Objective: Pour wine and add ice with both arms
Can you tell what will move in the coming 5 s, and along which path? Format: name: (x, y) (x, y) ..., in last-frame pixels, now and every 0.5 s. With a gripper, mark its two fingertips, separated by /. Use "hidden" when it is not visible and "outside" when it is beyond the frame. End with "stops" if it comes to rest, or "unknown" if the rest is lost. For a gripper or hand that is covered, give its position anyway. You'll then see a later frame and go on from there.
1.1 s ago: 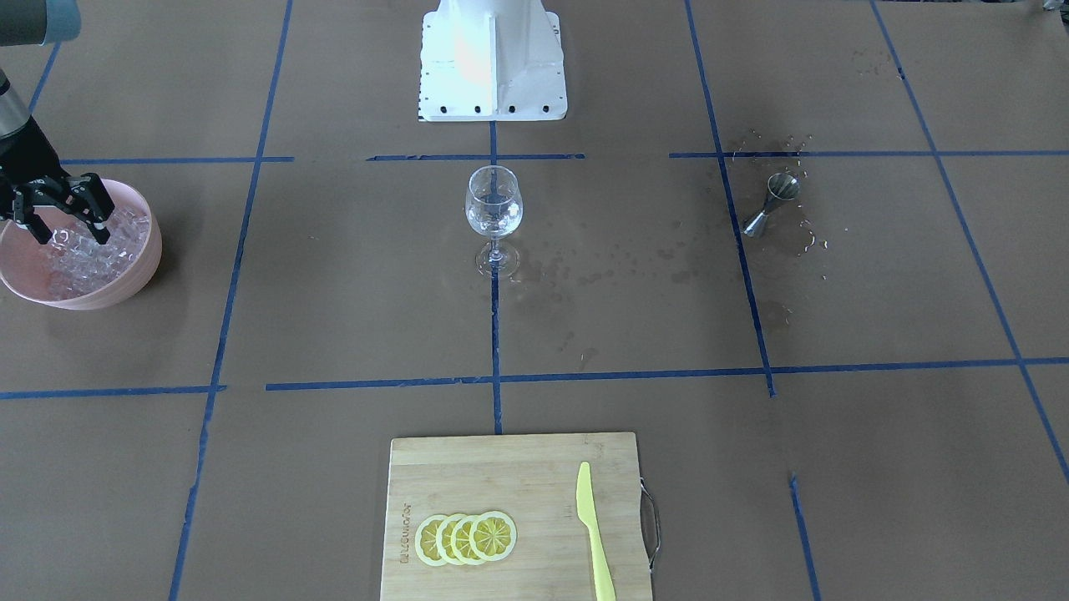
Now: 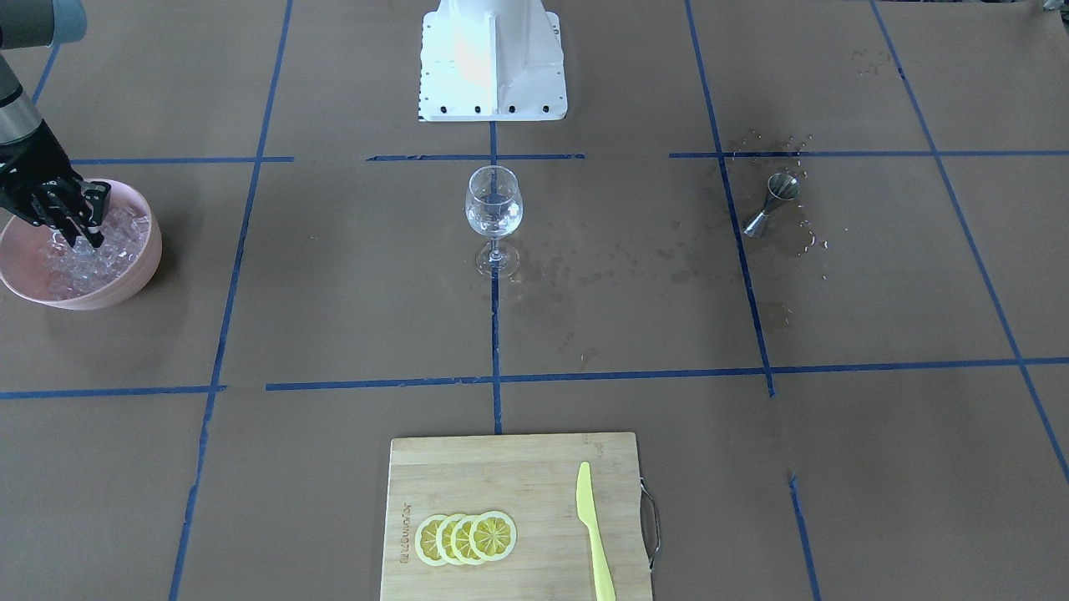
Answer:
clear ice cube: (83, 245) (111, 241) (166, 231) (268, 210) (360, 194) (440, 183) (496, 179) (495, 192) (495, 205) (494, 214) (494, 214)
robot's right gripper: (96, 248)/(78, 248) (104, 236)/(86, 238) (174, 245)/(155, 248) (314, 209)/(295, 212) (442, 172)/(423, 174) (509, 178)/(491, 178) (503, 179)/(485, 178) (504, 175)/(485, 174) (527, 163)/(462, 161) (448, 195)/(372, 198) (247, 245)/(159, 262)

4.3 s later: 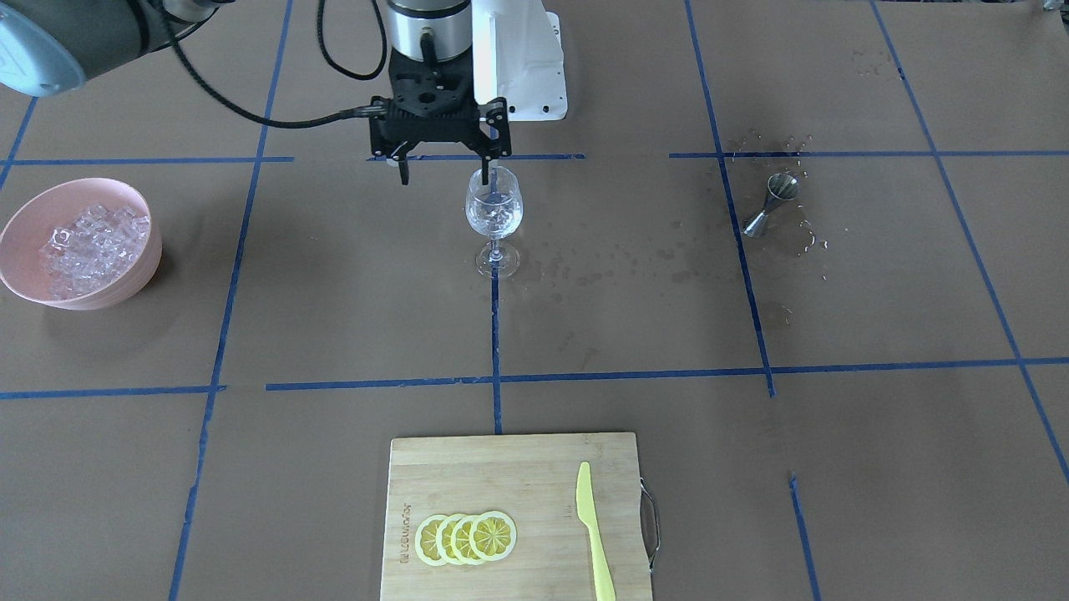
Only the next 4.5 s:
robot's right gripper: (489, 180)/(417, 180) (317, 232)/(233, 243) (66, 252)/outside outside outside outside outside outside stops

